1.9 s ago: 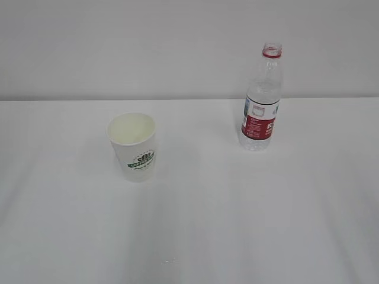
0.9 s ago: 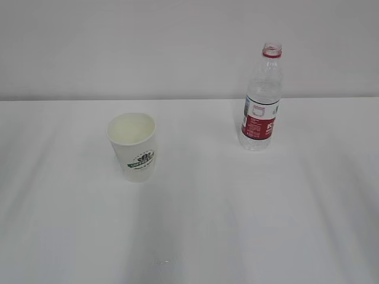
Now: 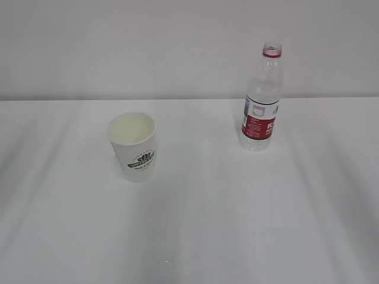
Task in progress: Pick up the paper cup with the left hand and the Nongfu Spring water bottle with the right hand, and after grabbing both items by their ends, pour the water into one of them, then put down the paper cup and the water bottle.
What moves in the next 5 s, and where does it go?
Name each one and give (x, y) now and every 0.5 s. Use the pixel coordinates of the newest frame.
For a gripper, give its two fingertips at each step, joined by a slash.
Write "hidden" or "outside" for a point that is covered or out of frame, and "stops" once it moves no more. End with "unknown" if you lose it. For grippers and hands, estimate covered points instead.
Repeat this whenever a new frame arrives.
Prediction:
robot's left gripper: outside outside outside/(9, 33) outside/(28, 61) outside/(32, 106) (15, 153)/(48, 162) (41, 168)/(69, 183) (48, 179)/(77, 196) (57, 174)/(86, 195) (61, 174)/(89, 196) (61, 173)/(89, 195)
robot's right gripper: outside outside (353, 56)/outside (321, 75)/(358, 60) (311, 115)/(346, 102) (303, 145)/(336, 131) (300, 155)/(332, 141) (300, 154)/(332, 141) (295, 163)/(325, 151) (285, 152)/(314, 141) (275, 143)/(301, 133)

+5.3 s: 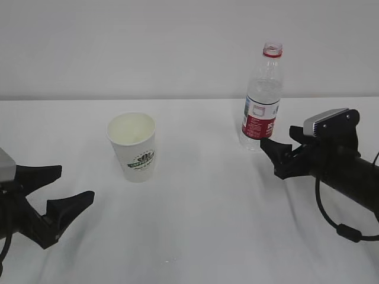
clear water bottle with red label: (262, 99) (262, 99) (261, 97) (260, 95) (251, 95) (250, 95) (251, 95) (251, 95) (253, 99) (263, 101) (279, 92)
robot's right gripper: (266, 143)/(290, 133) (259, 132)/(283, 123) (254, 122)/(277, 112) (248, 118)/(269, 110) (238, 120)/(259, 109) (236, 118)/(259, 105) (237, 114)/(258, 102) (237, 114)/(255, 103) (238, 118)/(256, 106) (244, 119)/(263, 106) (255, 111)/(276, 97)

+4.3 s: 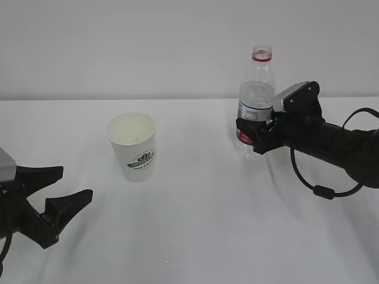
clear water bottle with red label: (256, 104) (272, 96) (288, 88) (305, 90) (317, 95) (319, 92) stops
robot's left gripper: (63, 174)/(87, 193) (64, 175)/(88, 194) (68, 177)/(91, 197) (72, 180)/(93, 202) (72, 179)/(95, 203) (81, 169)/(106, 189) (93, 165)/(116, 184) (100, 164)/(123, 183) (119, 159)/(140, 178) (122, 154)/(144, 172) (135, 152)/(156, 169)
robot's right gripper: (241, 122)/(259, 110) (249, 113)/(269, 100) (264, 109)/(287, 94) (278, 121)/(304, 106) (286, 123)/(312, 106) stops

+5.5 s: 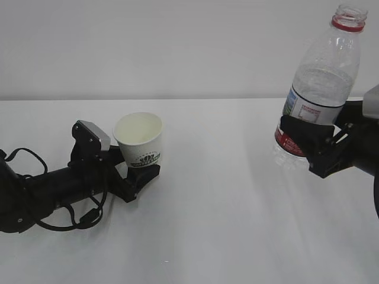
white paper cup with green logo: (140, 146) (136, 141) (129, 147) (126, 157) (139, 173) (156, 188) (186, 201) (204, 214) (206, 207) (204, 188) (207, 172)
clear water bottle with red label: (320, 92) (320, 92) (319, 97) (316, 103) (311, 106) (307, 109) (305, 112) (301, 116) (293, 104) (282, 82) (278, 71)
robot's left gripper: (136, 154)/(155, 169) (134, 148)/(154, 163) (127, 164)/(146, 180) (126, 163)/(144, 183) (137, 171)/(150, 198) (161, 196)/(169, 232) (190, 214)/(198, 258) (207, 218)/(216, 265) (209, 219)/(218, 267) (202, 194)/(217, 231) (202, 177)/(220, 210)
robot's right gripper: (286, 120)/(313, 105) (286, 120)/(313, 106) (286, 123)/(313, 108) (285, 132)/(311, 117) (284, 134)/(309, 118) (281, 138)/(305, 120) (278, 141)/(302, 123) (275, 146)/(297, 126) (267, 136)/(288, 112) (263, 119)/(281, 91) (262, 107)/(280, 77)

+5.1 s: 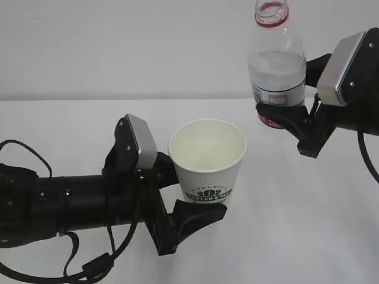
white paper cup with green logo: (207, 169) (206, 164) (206, 162) (207, 163) (207, 163) (206, 161) (213, 159) (216, 153) (219, 157) stops
clear water bottle with red label: (277, 69) (276, 64) (275, 64) (275, 64) (277, 60) (278, 59) (280, 57) (280, 57) (281, 60) (281, 63) (281, 67)
robot's left gripper: (202, 177)/(220, 209) (202, 171)/(221, 201) (202, 171)/(221, 201) (202, 170)/(221, 201) (203, 170)/(221, 201) (203, 169)/(222, 199) (206, 167)/(225, 197) (209, 161)/(227, 191) (211, 165)/(229, 196) (215, 166)/(232, 199) (215, 165)/(232, 197)
robot's right gripper: (262, 106)/(279, 76) (263, 100)/(279, 68) (266, 103)/(280, 69) (268, 101)/(281, 67) (274, 91)/(287, 55) (275, 90)/(288, 54) (280, 88)/(292, 51) (281, 85)/(292, 46) (283, 85)/(291, 46) (286, 86)/(293, 47) (287, 86)/(292, 47)

